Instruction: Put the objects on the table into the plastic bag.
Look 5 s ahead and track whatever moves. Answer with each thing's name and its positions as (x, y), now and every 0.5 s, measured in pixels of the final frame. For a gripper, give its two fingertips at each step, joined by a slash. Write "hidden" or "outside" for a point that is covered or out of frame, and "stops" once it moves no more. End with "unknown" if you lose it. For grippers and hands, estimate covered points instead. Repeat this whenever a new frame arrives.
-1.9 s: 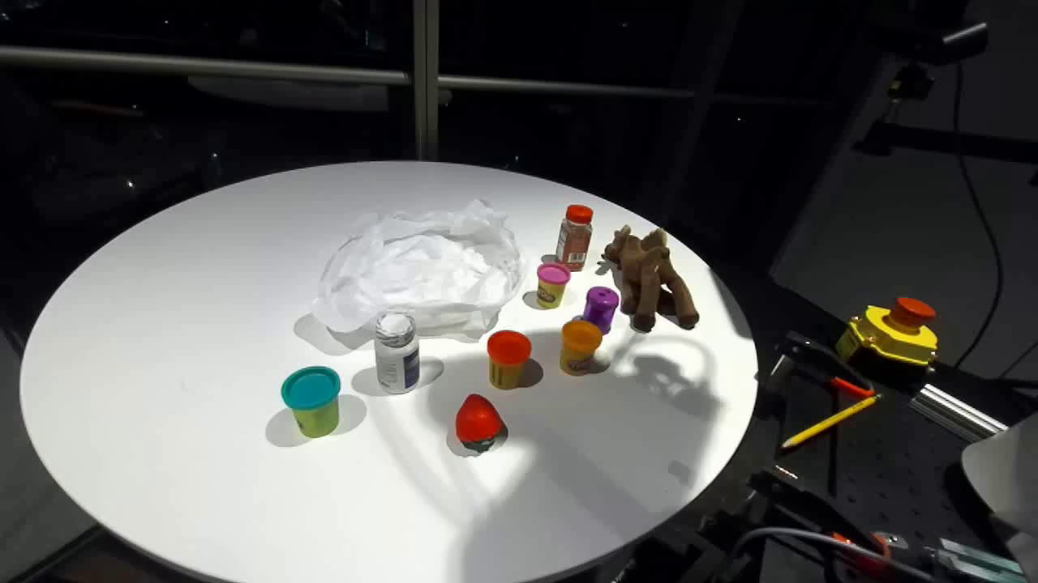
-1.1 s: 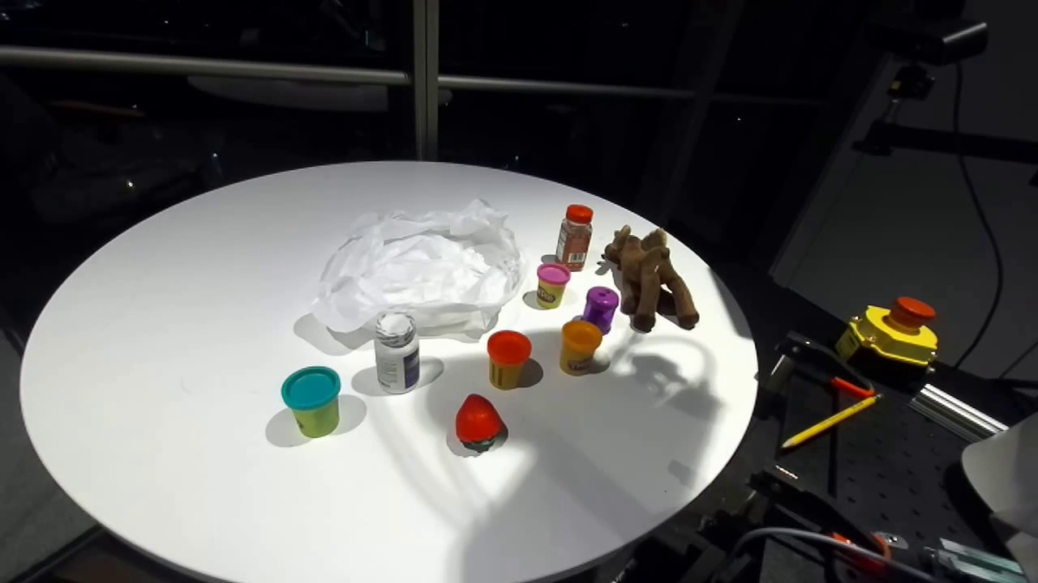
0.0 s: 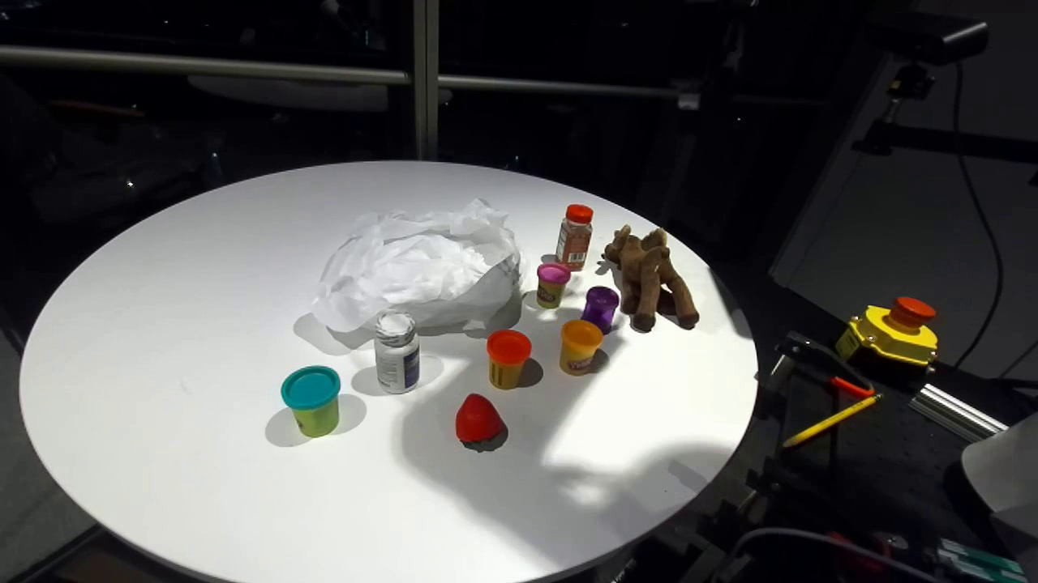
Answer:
small yellow tub with pink lid: (551, 285) (551, 285) (551, 285) (551, 285) (551, 285) (552, 284) (556, 279) (553, 257) (505, 230) (475, 246) (470, 254)
gripper: (717, 115)/(693, 134) (648, 220)/(621, 246) (640, 223)/(612, 249) (628, 235)/(602, 265) (589, 252)/(561, 280) (577, 264)/(547, 289) (563, 275)/(545, 290) (569, 248)/(550, 261) (517, 215)/(489, 224) (486, 249)/(459, 256) (491, 234)/(441, 245)

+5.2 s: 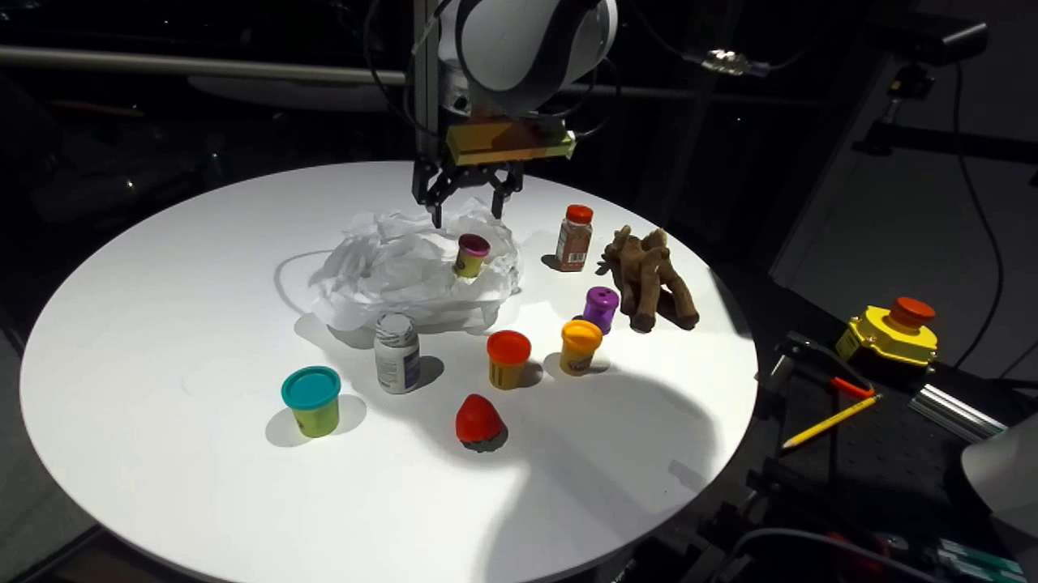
yellow tub with orange lid: (579, 345) (579, 345) (579, 345) (579, 345) (579, 345) (579, 345) (579, 340) (549, 311) (500, 268) (470, 258) (457, 267)
gripper: (494, 214)/(439, 224) (563, 241)/(500, 259) (649, 330)/(601, 368) (637, 310)/(592, 338) (633, 333)/(590, 361) (601, 324)/(555, 350) (589, 346)/(560, 366) (574, 306)/(548, 321) (501, 244)/(471, 252) (482, 275)/(454, 278) (471, 275)/(431, 278)

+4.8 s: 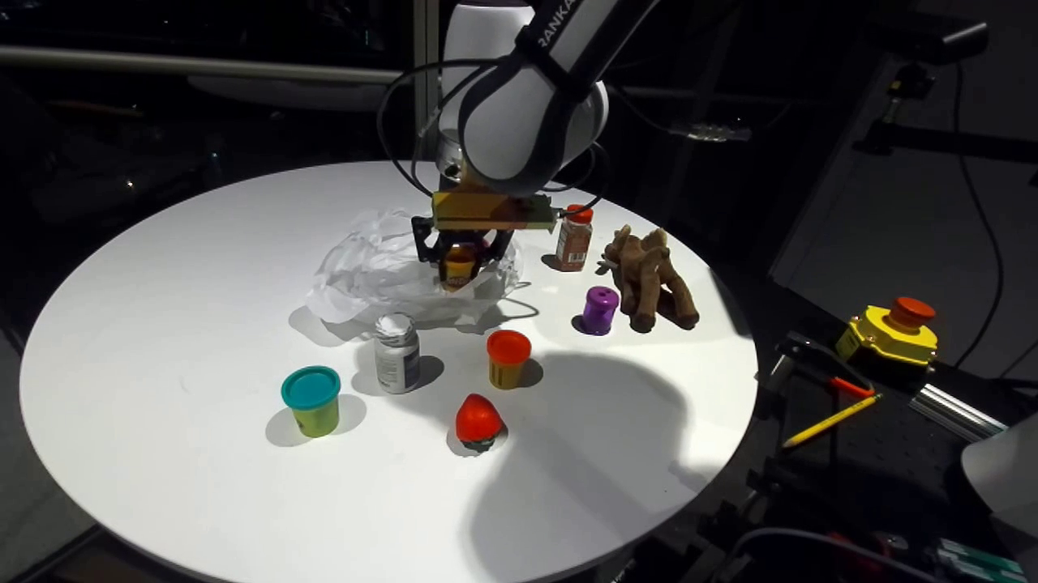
yellow tub with red lid: (508, 358) (508, 358) (508, 358) (511, 358) (513, 359) (511, 346) (487, 279) (455, 261) (423, 251) (412, 277) (412, 279)
gripper: (471, 277)/(442, 279) (471, 257)/(412, 262) (505, 260)/(438, 277) (552, 332)/(496, 367) (545, 350)/(490, 380) (529, 360)/(502, 377) (510, 288)/(480, 307) (462, 218)/(429, 229) (441, 258)/(410, 264) (431, 287)/(397, 292) (427, 257)/(359, 267)

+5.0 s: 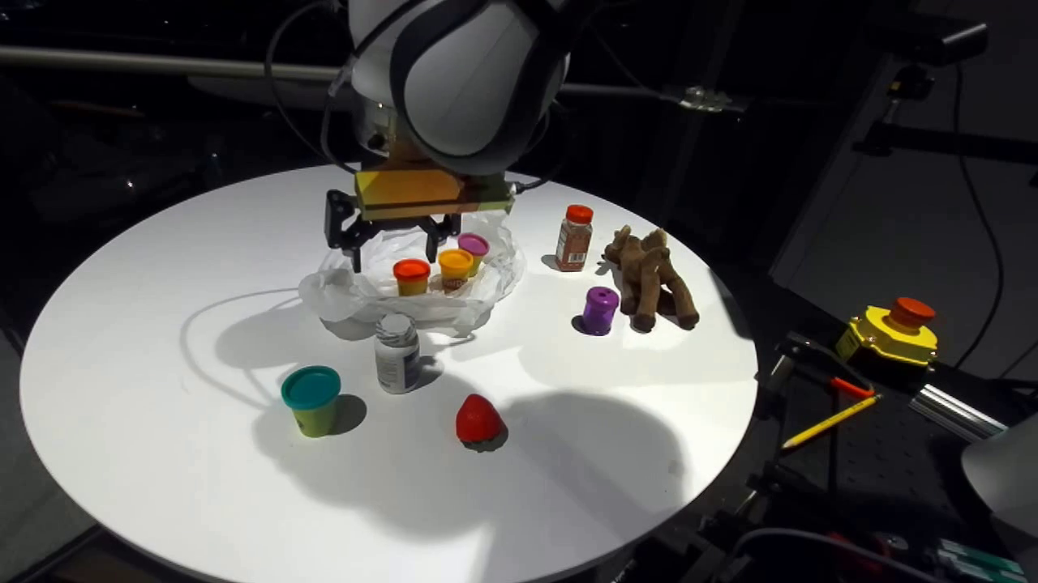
purple cylindrical toy: (599, 309) (599, 309) (599, 309) (599, 309) (599, 309) (599, 309) (600, 310) (594, 292) (534, 235) (453, 205) (428, 228)
gripper: (427, 257)/(359, 267) (528, 247)/(460, 278) (658, 251)/(608, 296) (671, 274)/(629, 307) (645, 279)/(603, 302) (637, 296)/(595, 315) (619, 295)/(587, 308) (620, 298)/(598, 309) (543, 210)/(515, 220) (469, 201)/(439, 208) (441, 219)/(411, 224)

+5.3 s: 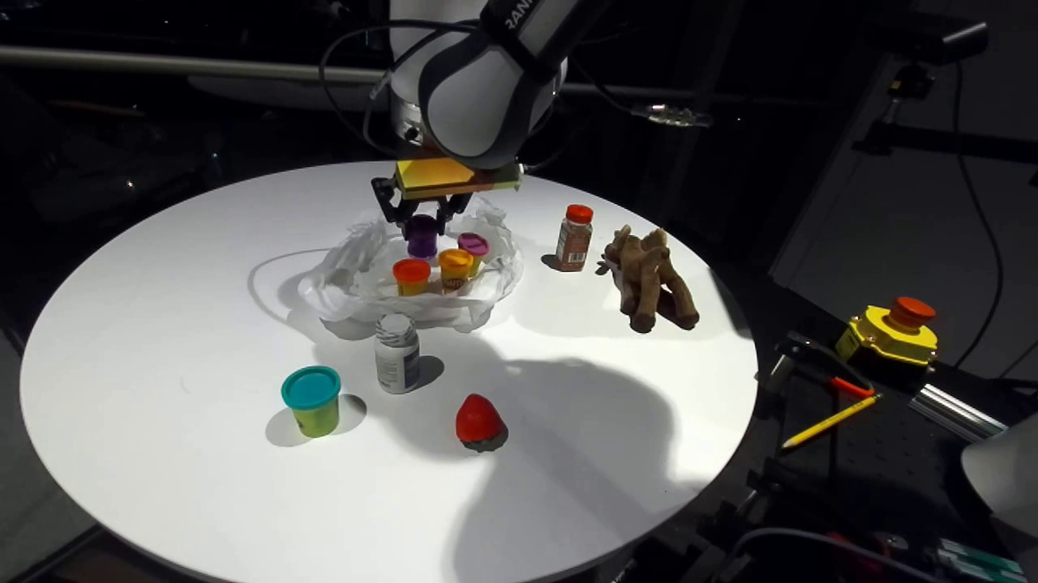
red toy strawberry: (477, 421) (477, 421) (477, 421) (477, 421) (477, 421) (477, 421) (479, 420) (484, 416) (466, 359) (426, 251) (403, 209)
gripper: (437, 230)/(407, 235) (437, 205)/(381, 210) (444, 207)/(371, 224) (519, 334)/(443, 378) (542, 400)/(476, 451) (535, 399)/(473, 441) (524, 402)/(463, 441) (500, 401)/(464, 422) (481, 364)/(447, 379) (435, 227)/(398, 232) (418, 207)/(385, 207)

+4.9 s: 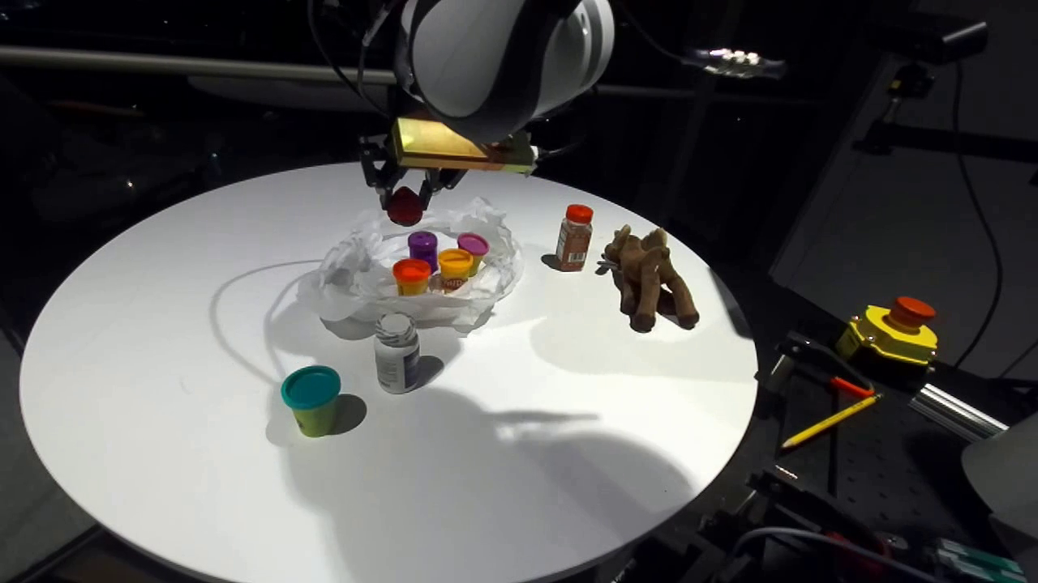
red toy strawberry: (404, 206) (397, 228) (389, 249) (384, 265) (384, 267) (384, 267) (384, 267) (384, 267) (384, 267) hidden hidden
gripper: (419, 204)/(385, 204) (410, 231)/(380, 231) (397, 236)/(366, 236) (401, 240)/(349, 245) (394, 198)/(316, 212) (437, 219)/(346, 252) (463, 297)/(377, 339) (464, 316)/(387, 347) (454, 323)/(378, 350) (429, 328)/(382, 343) (416, 322)/(381, 333)

